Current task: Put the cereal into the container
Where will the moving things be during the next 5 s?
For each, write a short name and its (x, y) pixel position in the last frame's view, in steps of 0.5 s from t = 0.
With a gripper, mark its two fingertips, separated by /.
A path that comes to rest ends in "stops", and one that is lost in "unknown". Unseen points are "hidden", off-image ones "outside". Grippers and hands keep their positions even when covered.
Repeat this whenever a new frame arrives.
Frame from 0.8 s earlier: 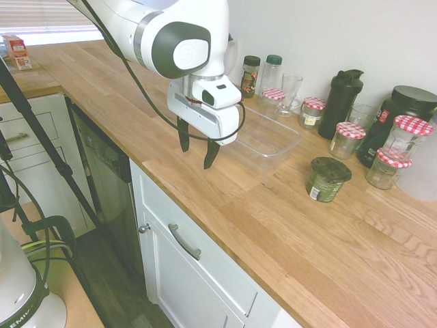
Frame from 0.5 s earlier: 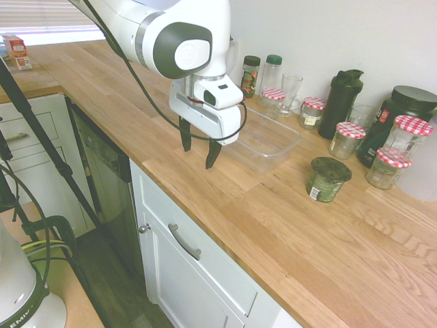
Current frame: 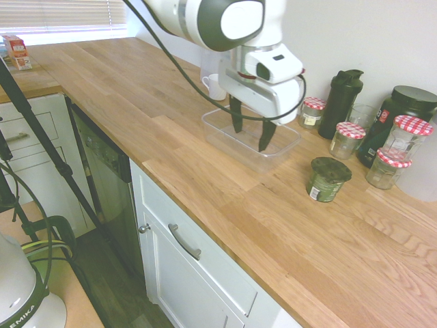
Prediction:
green cereal cup: (328, 179) (328, 179) (328, 179) (328, 179) (330, 179) (336, 173) (337, 152) (306, 108) (264, 108) (251, 121) (256, 125)
gripper: (262, 149)/(240, 131) (311, 172)/(289, 152) (323, 198)/(302, 177) (330, 200)/(311, 178) (334, 198)/(316, 176) (338, 196)/(320, 174) (349, 163)/(330, 145) (306, 114)/(287, 101) (259, 116)/(243, 106) (258, 132)/(244, 122) (264, 137)/(250, 127)

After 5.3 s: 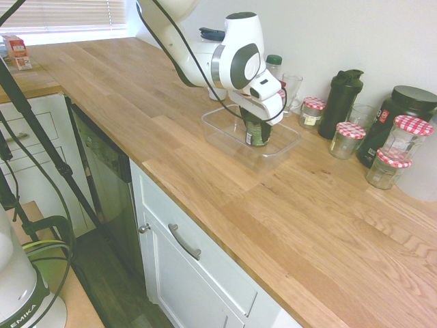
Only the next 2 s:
gripper: (265, 138)/(251, 128) (267, 139)/(253, 129) (268, 140)/(252, 128) (266, 143)/(250, 131) (261, 135)/(244, 122)

